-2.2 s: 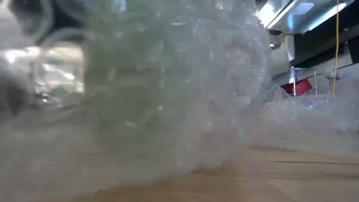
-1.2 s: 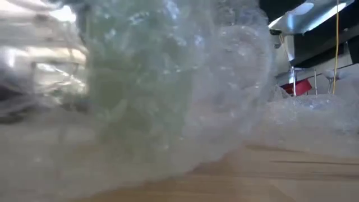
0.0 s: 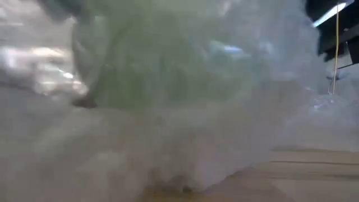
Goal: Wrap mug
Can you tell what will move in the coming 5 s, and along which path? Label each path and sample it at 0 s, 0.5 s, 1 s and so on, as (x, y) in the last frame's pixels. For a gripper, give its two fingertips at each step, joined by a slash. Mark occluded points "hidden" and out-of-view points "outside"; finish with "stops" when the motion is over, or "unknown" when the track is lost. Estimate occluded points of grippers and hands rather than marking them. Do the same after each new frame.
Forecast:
green mug: (165, 48) (133, 71) (119, 74) (113, 73) (112, 74) (111, 76) (113, 75) (123, 69) (109, 65) (95, 69) (51, 74)
bubble wrap sheet: (154, 95) (114, 89) (102, 88) (101, 89) (102, 89) (101, 89) (104, 89) (120, 93) (118, 94) (114, 92) (90, 85)
left gripper: (98, 31)/(112, 22) outside outside outside outside outside outside (68, 29)/(85, 24) (51, 34)/(68, 28) (53, 34)/(70, 28) outside
right gripper: (261, 73)/(272, 81) (193, 101)/(198, 108) (229, 85)/(235, 89) (221, 41)/(228, 46) (210, 20)/(218, 25) (202, 14)/(211, 19) (196, 23)/(207, 29) (194, 36)/(202, 43) (192, 36)/(203, 42) (223, 44)/(233, 50) (191, 66)/(195, 72)

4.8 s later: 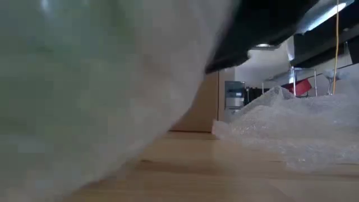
green mug: (53, 76) (48, 70) (50, 70) (54, 70) (58, 70) (61, 69) (63, 68) (63, 68) (55, 72) (48, 76) (56, 78)
bubble wrap sheet: (93, 87) (85, 82) (94, 84) (92, 82) (90, 80) (89, 80) (88, 81) (87, 83) (85, 88) (84, 94) (79, 90)
right gripper: (202, 66)/(206, 72) (174, 65)/(178, 71) (160, 36)/(171, 45) (157, 25)/(169, 33) (155, 14)/(166, 22) (149, 12)/(160, 20) (143, 13)/(154, 20) (140, 19)/(151, 25) (153, 43)/(162, 49) (165, 67)/(172, 74) (161, 69)/(170, 77)

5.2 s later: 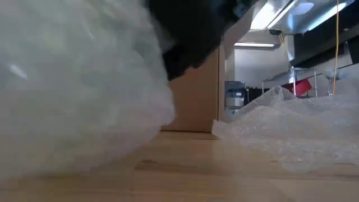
green mug: (59, 79) (62, 73) (53, 75) (44, 77) (44, 77) (52, 78) (64, 80) (64, 80) (57, 80) stops
bubble wrap sheet: (77, 89) (137, 98) (104, 97) (71, 96) (68, 95) (70, 94) (69, 93) stops
left gripper: outside outside outside (48, 34)/(59, 34) (51, 34)/(62, 34) (58, 36)/(69, 36) (68, 41)/(79, 41) (67, 37)/(80, 37) (58, 28)/(72, 28) (56, 28)/(70, 28) (56, 31)/(70, 31)
right gripper: (160, 70)/(169, 79) (191, 53)/(205, 62) (163, 83)/(172, 90) (135, 113)/(140, 119) (146, 84)/(150, 94) (163, 56)/(168, 66) (184, 54)/(190, 59) (208, 46)/(213, 51) (161, 22)/(168, 28) (36, 3)/(50, 7) (0, 84)/(0, 98)

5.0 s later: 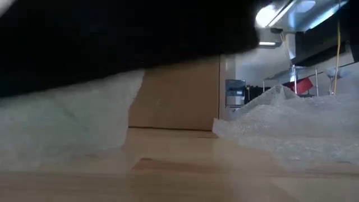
green mug: (57, 79) (58, 79) (60, 79) (63, 78) (68, 79) stops
bubble wrap sheet: (67, 91) (67, 91) (68, 92) (68, 94) (79, 100) (80, 102) (79, 102) (79, 103) (79, 104) (79, 105) (81, 107)
left gripper: (56, 31)/(70, 31) (59, 34)/(70, 34) (59, 35)/(70, 35) (61, 34)/(72, 34) (65, 40)/(76, 40) stops
right gripper: (0, 84)/(0, 98) (0, 132)/(16, 148) (7, 116)/(6, 136) (36, 125)/(36, 153) (152, 135)/(162, 147) (264, 126)/(276, 133) (204, 110)/(190, 96) (127, 55)/(126, 60) (107, 81)/(114, 94) (101, 129)/(110, 143) (123, 167)/(134, 180)

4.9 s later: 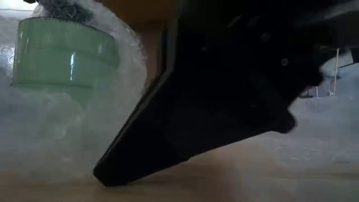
green mug: (66, 80) (68, 80) (69, 80) (69, 80) (71, 80) (72, 79) (79, 89) (73, 94) (72, 94) (76, 94) (75, 93)
bubble wrap sheet: (79, 105) (87, 108) (86, 107) (85, 107) (84, 107) (83, 107) (73, 110) (69, 109) (69, 109) (66, 97) (70, 102)
left gripper: (65, 42)/(76, 42) (66, 41)/(77, 41) (61, 30)/(73, 29) (55, 19)/(69, 18) (59, 31)/(73, 30) (64, 44)/(78, 43) (71, 61)/(83, 61) (72, 68)/(83, 68) (74, 68)/(85, 68) (76, 67)/(87, 67) (76, 67)/(87, 67)
right gripper: (96, 168)/(108, 183) (247, 157)/(254, 165) (323, 115)/(331, 122) (257, 77)/(269, 83) (207, 90)/(221, 96) (156, 102)/(172, 109) (117, 112)/(123, 119) (135, 99)/(142, 105) (142, 145)/(149, 171) (15, 114)/(20, 122) outside

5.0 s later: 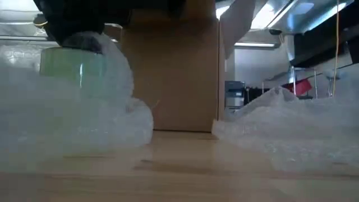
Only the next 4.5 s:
bubble wrap sheet: (70, 102) (70, 105) (69, 99) (68, 93) (67, 88) (68, 90) (68, 92) (68, 98) (68, 98) (80, 81)
right gripper: outside (53, 135)/(67, 147) (38, 108)/(49, 119) (22, 81)/(31, 91) (11, 60)/(19, 70) (20, 63)/(29, 77) (29, 67)/(40, 83) (38, 136)/(49, 143) (30, 146)/(42, 152) (132, 87)/(144, 95)

